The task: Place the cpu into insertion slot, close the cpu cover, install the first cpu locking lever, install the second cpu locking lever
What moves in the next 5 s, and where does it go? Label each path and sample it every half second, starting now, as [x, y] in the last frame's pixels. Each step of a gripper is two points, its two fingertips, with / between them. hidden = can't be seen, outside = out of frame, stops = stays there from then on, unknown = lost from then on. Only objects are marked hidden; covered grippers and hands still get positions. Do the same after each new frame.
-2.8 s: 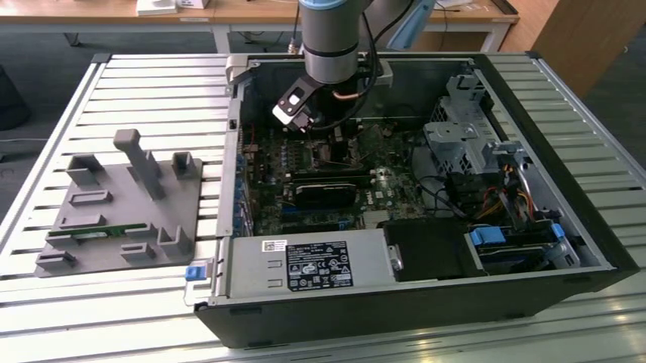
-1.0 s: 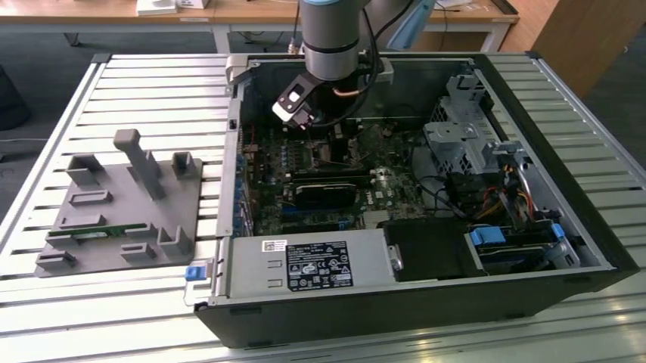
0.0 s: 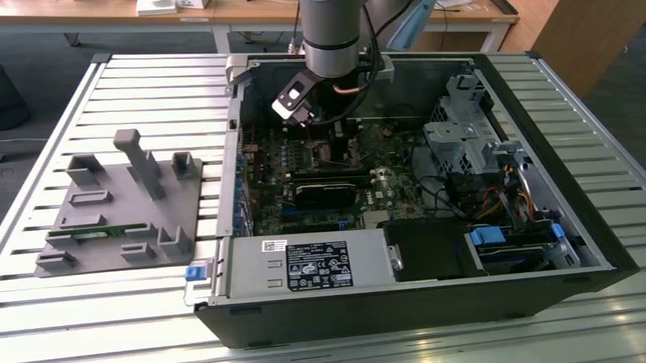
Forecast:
gripper: [336, 165]/[333, 146] [336, 161]/[333, 148] [335, 156]/[334, 150] [334, 151]/[334, 151] [333, 150]/[333, 150] [333, 149]/[333, 148] [333, 148]/[333, 148] [333, 147]/[333, 146] [332, 145]/[332, 144] [332, 141]/[332, 141] [332, 137]/[332, 137]

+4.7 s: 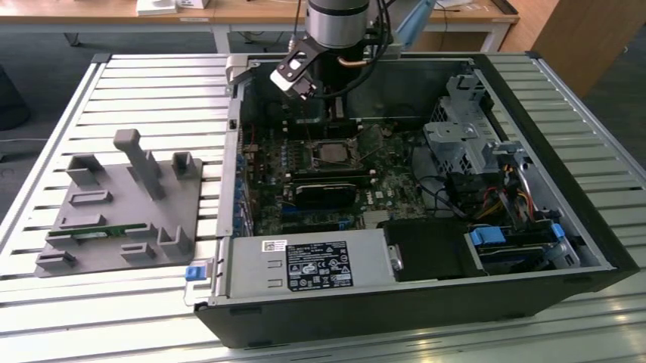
gripper: [332, 140]/[332, 140] [332, 136]/[332, 136] [332, 132]/[331, 132] [331, 132]/[331, 132] [332, 134]/[332, 134] [333, 136]/[333, 135] [340, 137]/[340, 136] [349, 136]/[348, 136] [355, 136]/[355, 136] [358, 134]/[358, 133] [364, 133]/[364, 133]

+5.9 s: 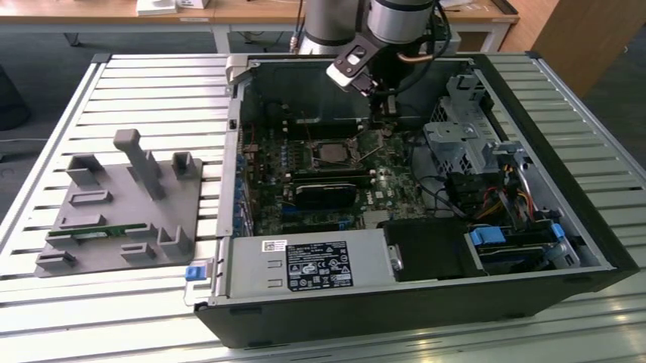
gripper: [373, 133]/[373, 133] [377, 134]/[377, 133] [380, 134]/[380, 134] [383, 134]/[383, 134] [386, 134]/[386, 134] [388, 135]/[388, 134] [390, 135]/[390, 135] [391, 136]/[391, 136] [389, 139]/[389, 139] stops

